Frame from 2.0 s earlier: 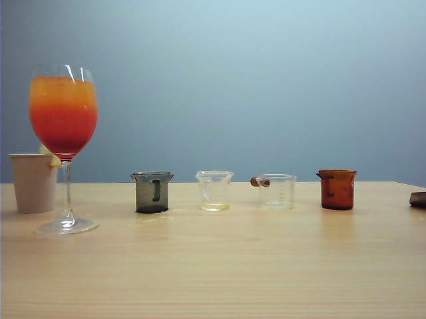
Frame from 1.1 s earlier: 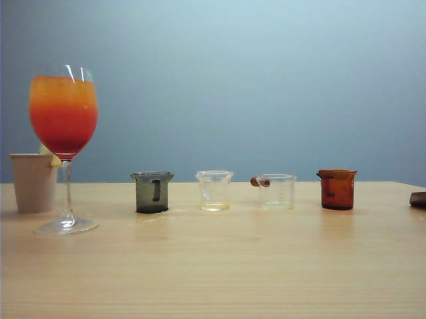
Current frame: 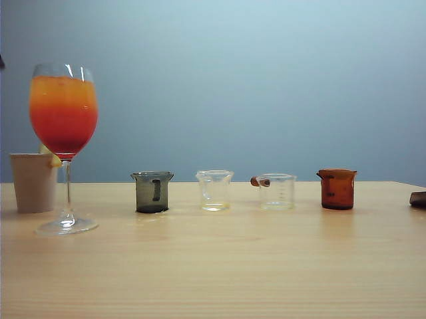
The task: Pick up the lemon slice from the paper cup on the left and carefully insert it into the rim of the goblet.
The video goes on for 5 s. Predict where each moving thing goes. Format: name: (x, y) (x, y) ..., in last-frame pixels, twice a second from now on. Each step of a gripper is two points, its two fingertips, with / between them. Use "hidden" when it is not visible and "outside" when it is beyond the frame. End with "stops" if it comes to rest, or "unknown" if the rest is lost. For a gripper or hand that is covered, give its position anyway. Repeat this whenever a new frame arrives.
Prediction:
robot's left gripper: outside (6, 77)/(6, 77) (34, 103)/(35, 104) (44, 102)/(49, 116) (55, 119)/(59, 130) (54, 127)/(57, 135) (54, 131)/(57, 138) (55, 135)/(55, 136) (56, 132)/(57, 133) (59, 102)/(59, 103) (55, 76)/(56, 76)
robot's right gripper: outside outside outside outside outside outside (215, 1)/(215, 1) outside stops

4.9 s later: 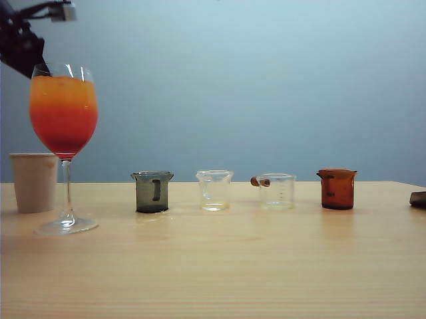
yellow lemon slice: hidden (45, 68) hidden (32, 4) (33, 22) (35, 29) (36, 36) (31, 41) (32, 48) (32, 57) (31, 64)
robot's left gripper: (54, 81)/(55, 82) (41, 31)/(42, 31) outside outside outside (28, 1)/outside (35, 5)/(36, 4) (31, 11)/(32, 10) (31, 20)/(31, 20) (30, 39)/(31, 38) (32, 37)/(33, 37)

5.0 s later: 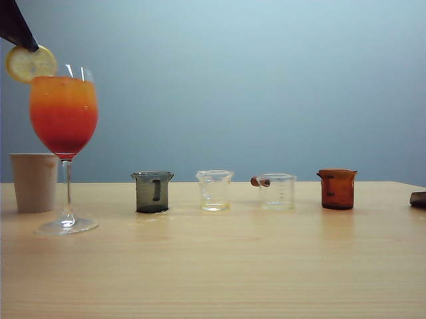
robot's left gripper: (32, 37)/(33, 37) (35, 43)/(36, 42) (35, 43)/(36, 42) (34, 36)/(35, 35) (33, 37)/(36, 34) (32, 38)/(37, 33) (30, 38)/(39, 32) (19, 10)/(27, 6) outside outside outside
robot's right gripper: outside outside outside outside outside outside outside outside outside outside (341, 27)/(341, 27)

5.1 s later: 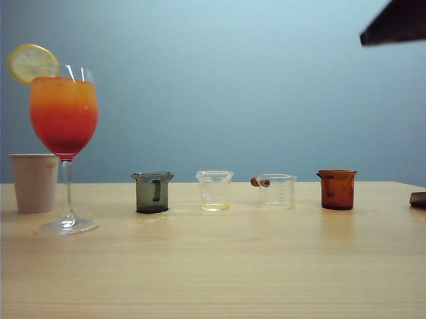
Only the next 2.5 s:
robot's right gripper: (349, 33)/(349, 33) (394, 98)/(394, 98) (400, 139)/(400, 139) (400, 139)/(400, 139) outside outside

